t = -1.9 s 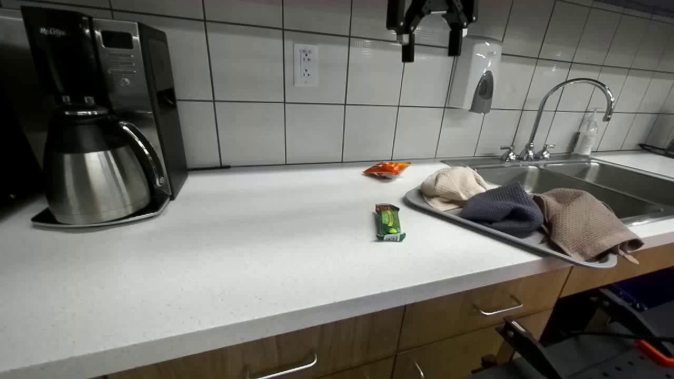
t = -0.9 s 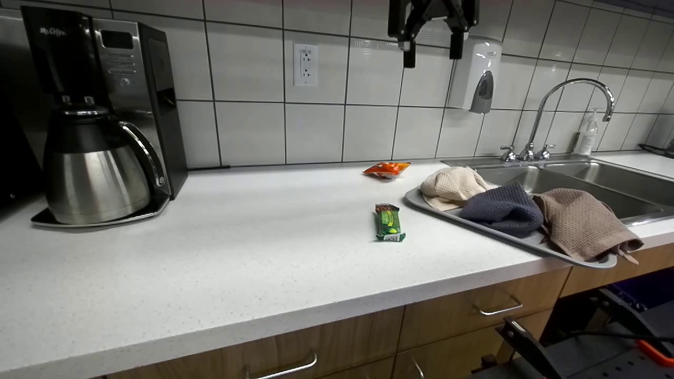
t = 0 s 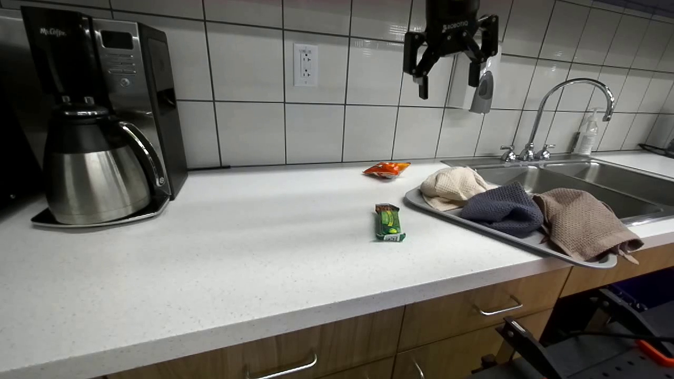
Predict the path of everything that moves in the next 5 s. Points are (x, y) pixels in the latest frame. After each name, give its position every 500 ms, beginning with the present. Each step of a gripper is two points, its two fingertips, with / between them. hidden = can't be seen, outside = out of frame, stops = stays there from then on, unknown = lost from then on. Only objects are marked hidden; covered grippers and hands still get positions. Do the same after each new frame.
gripper: (470, 85)/(426, 97) (496, 96)/(451, 107) (513, 107)/(467, 115) (505, 127)/(461, 131) (488, 136)/(447, 138) (483, 143)/(444, 142) (481, 154)/(444, 154) (473, 163)/(439, 163) (468, 173)/(435, 173) (471, 180)/(438, 180) (465, 188)/(442, 188)

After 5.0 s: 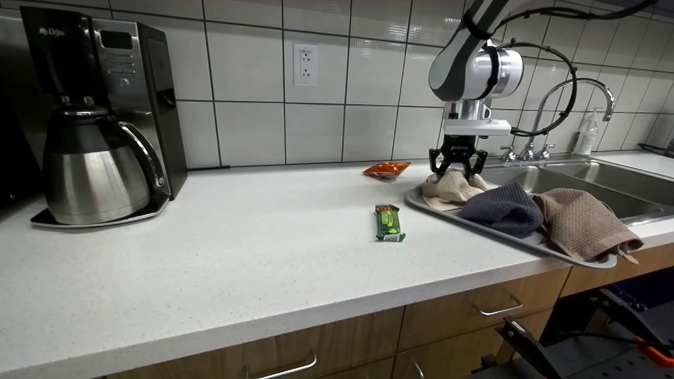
cream towel: (455, 189) (455, 188) (453, 185) (432, 173) (410, 163) (379, 159) (349, 155) (329, 159) (307, 162) (301, 172) (303, 184)
gripper: (465, 188)/(442, 188) (453, 187)/(450, 187) (447, 179)/(445, 179) (431, 160)/(429, 160) (406, 144)/(404, 144) (376, 137)/(375, 137) (348, 132)/(346, 132) (326, 136)/(324, 136) (305, 139)/(303, 139) (299, 151)/(297, 152) (303, 162)/(295, 163)

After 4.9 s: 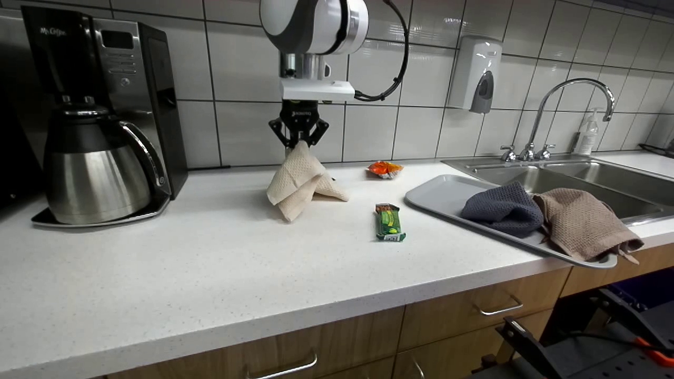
gripper: (301, 162)/(296, 162) (313, 155)/(288, 157) (332, 146)/(299, 149) (358, 143)/(326, 145) (388, 144)/(356, 146) (419, 150)/(386, 152) (453, 159)/(419, 162) (483, 164)/(447, 167) (511, 172)/(470, 173) (525, 181)/(483, 180) (523, 187)/(481, 185)

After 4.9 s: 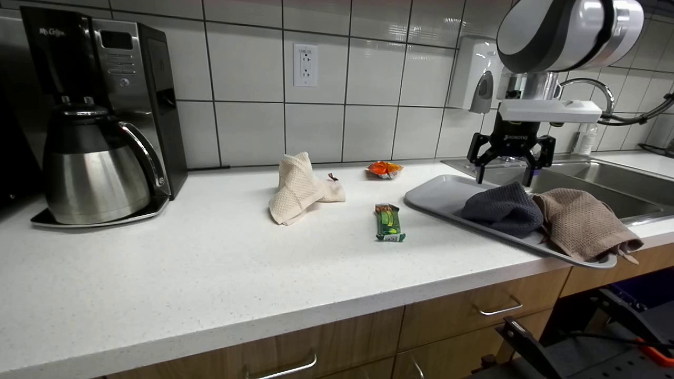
dark blue towel: (503, 210) (504, 211) (504, 212) (502, 214) (496, 211) (489, 198) (482, 185) (474, 171) (467, 161) (460, 159) (453, 158)
gripper: (524, 185)/(481, 183) (526, 197)/(483, 195) (528, 211)/(485, 209) (517, 216)/(486, 215) (498, 214)/(491, 214) (489, 202)/(485, 202) (484, 177)/(479, 177) (475, 155)/(471, 155) (469, 147)/(465, 146) (462, 148)/(459, 148) (454, 147)/(451, 147)

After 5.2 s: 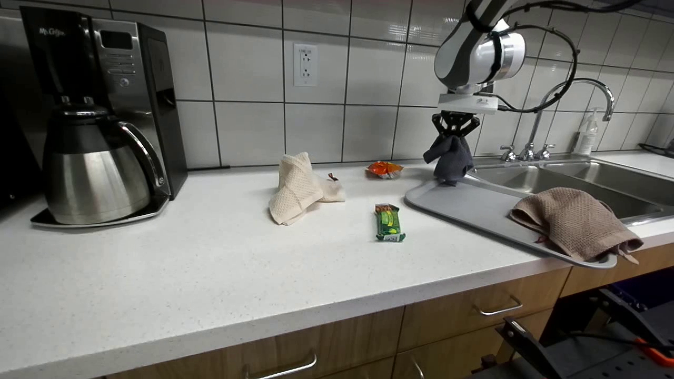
dark blue towel: (451, 158) (445, 154) (441, 149) (440, 153) (439, 157) (438, 161) (438, 163) (434, 164) stops
gripper: (451, 146)/(448, 146) (447, 144)/(444, 143) (442, 139)/(439, 138) (439, 142)/(436, 142) (439, 149)/(436, 149) (440, 154)/(437, 154) (444, 158)/(435, 158) (453, 155)/(429, 154) (457, 146)/(430, 145) (464, 143)/(436, 142) (476, 142)/(445, 141)

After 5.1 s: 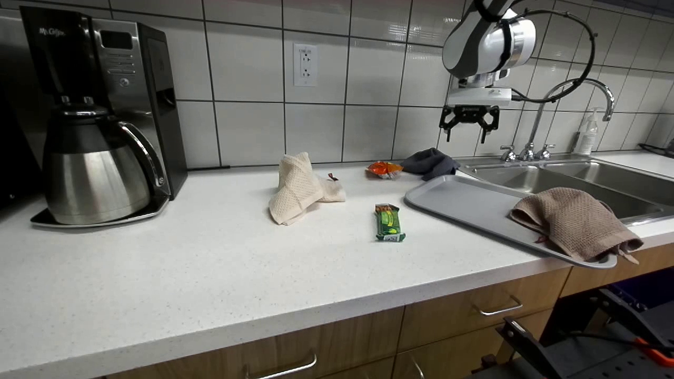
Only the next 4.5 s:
gripper: (481, 142)/(450, 141) (504, 142)/(468, 142) (525, 147)/(485, 147) (551, 157)/(507, 156) (589, 172)/(540, 170) (616, 182)/(563, 181) (610, 195)/(559, 191) (594, 206)/(547, 200) (579, 214)/(538, 209) (562, 213)/(547, 211)

